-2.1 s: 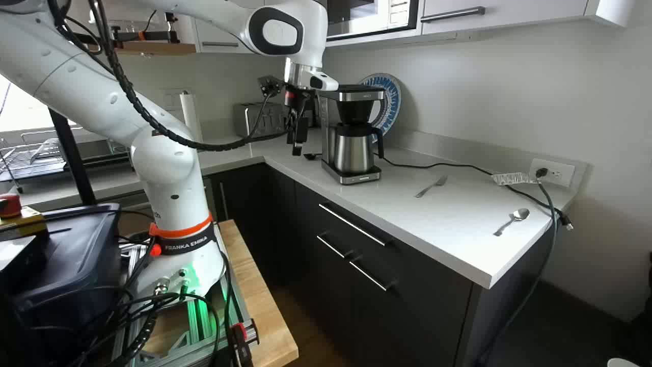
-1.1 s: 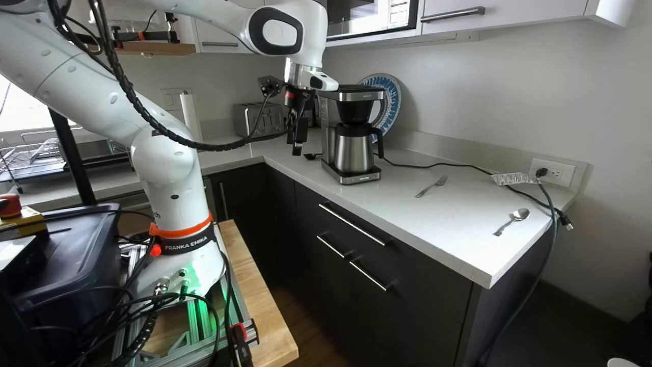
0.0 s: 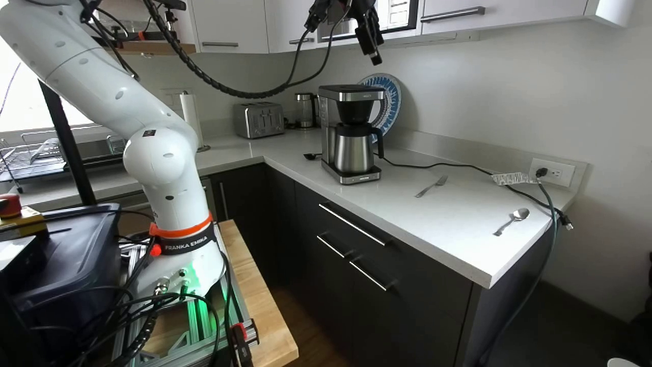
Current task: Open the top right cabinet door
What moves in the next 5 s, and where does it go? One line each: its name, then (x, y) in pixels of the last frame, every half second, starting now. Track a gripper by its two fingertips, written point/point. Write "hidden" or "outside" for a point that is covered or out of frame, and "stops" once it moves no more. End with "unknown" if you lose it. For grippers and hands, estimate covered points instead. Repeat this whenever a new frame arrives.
gripper: (380, 63)/(382, 45) (412, 41)/(414, 14) (408, 34)/(408, 5) (396, 21)/outside (397, 24)/outside (406, 22)/outside (416, 29)/outside (424, 31)/outside (433, 28)/outside (433, 29)/(436, 1) (431, 26)/(432, 17)

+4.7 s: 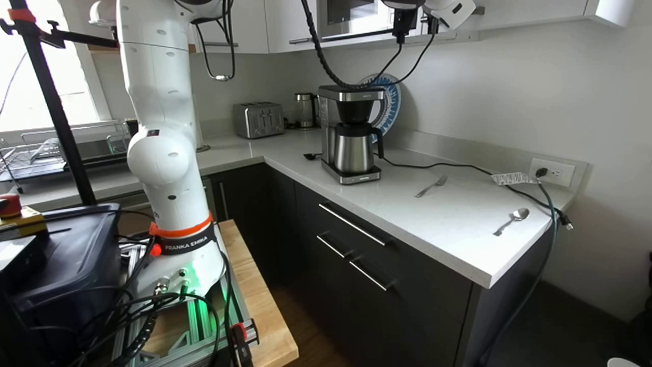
gripper: (432, 25)/(434, 7) (431, 25)/(432, 19) (426, 25)/(427, 18) (412, 21)/(413, 14) (410, 14)/(410, 6) (414, 7)/outside (422, 2)/outside outside outside outside outside

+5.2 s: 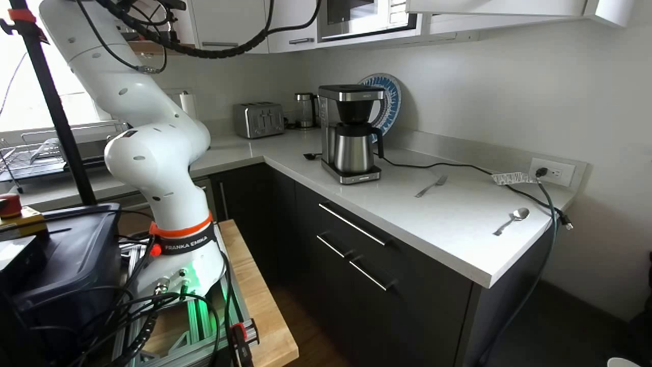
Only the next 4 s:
white cabinet door: (495, 7) (495, 7) (496, 7) (500, 7) (516, 6) (541, 5) (558, 5) (572, 6) (573, 6)
gripper: outside outside outside outside outside outside outside outside (381, 2)/outside

